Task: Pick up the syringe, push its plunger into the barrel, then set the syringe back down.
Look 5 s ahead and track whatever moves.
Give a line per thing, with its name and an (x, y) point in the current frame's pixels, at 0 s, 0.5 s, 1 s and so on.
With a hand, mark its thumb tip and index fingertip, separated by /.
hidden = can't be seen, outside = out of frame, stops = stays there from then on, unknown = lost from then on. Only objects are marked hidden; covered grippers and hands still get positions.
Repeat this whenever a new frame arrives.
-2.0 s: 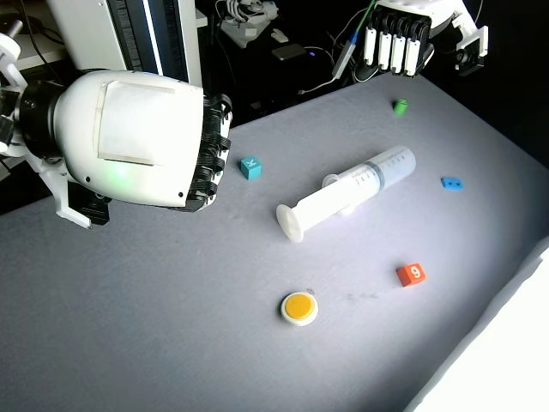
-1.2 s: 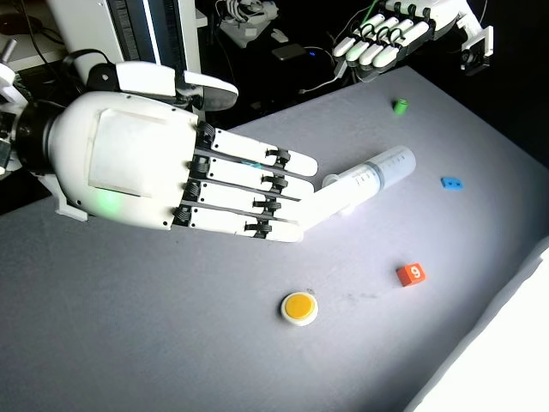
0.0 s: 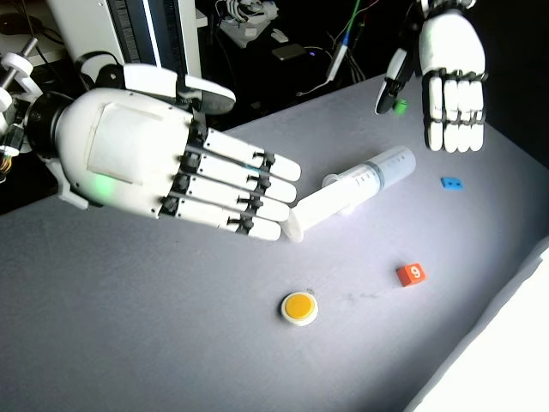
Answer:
large translucent white syringe: (350, 190) (350, 190) (350, 190) (350, 190) (350, 190) (342, 193) (346, 176) (369, 163) (376, 154) (379, 150) (392, 142)
left robot hand: (235, 101)/(301, 173) (238, 93)/(302, 163) (241, 90)/(300, 165) (243, 90)/(296, 174) (246, 89)/(292, 184) (252, 97)/(294, 188) (261, 104)/(300, 201) (289, 97)/(318, 214) (317, 89)/(338, 204) (327, 85)/(347, 194) (352, 60)/(376, 157)
right robot hand: (378, 112)/(435, 150) (354, 123)/(410, 175) (344, 134)/(395, 192) (343, 147)/(385, 204) (342, 159)/(376, 216) (337, 164)/(362, 210) (340, 148)/(365, 192) (356, 134)/(388, 181) (364, 126)/(397, 175) (366, 124)/(400, 172) (374, 124)/(404, 167)

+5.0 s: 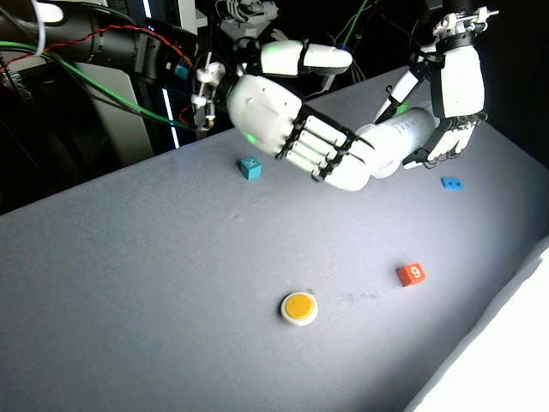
large translucent white syringe: (392, 142) (401, 136) (402, 138) (400, 144) (393, 152) (383, 160) (372, 167) (357, 170) (360, 183) stops
left robot hand: (352, 60)/(376, 157) (357, 47)/(382, 138) (342, 25)/(378, 119) (324, 27)/(367, 142) (293, 77)/(336, 183) (282, 101)/(324, 187) (285, 107)/(325, 191) (280, 109)/(322, 193) (281, 109)/(322, 191) (281, 107)/(310, 184) (278, 110)/(257, 157)
right robot hand: (374, 124)/(404, 167) (375, 120)/(402, 164) (372, 118)/(396, 168) (371, 124)/(396, 174) (371, 131)/(392, 179) (369, 139)/(372, 185) (357, 151)/(374, 191) (339, 154)/(359, 195) (322, 158)/(384, 222) (325, 120)/(381, 183) (337, 85)/(366, 102)

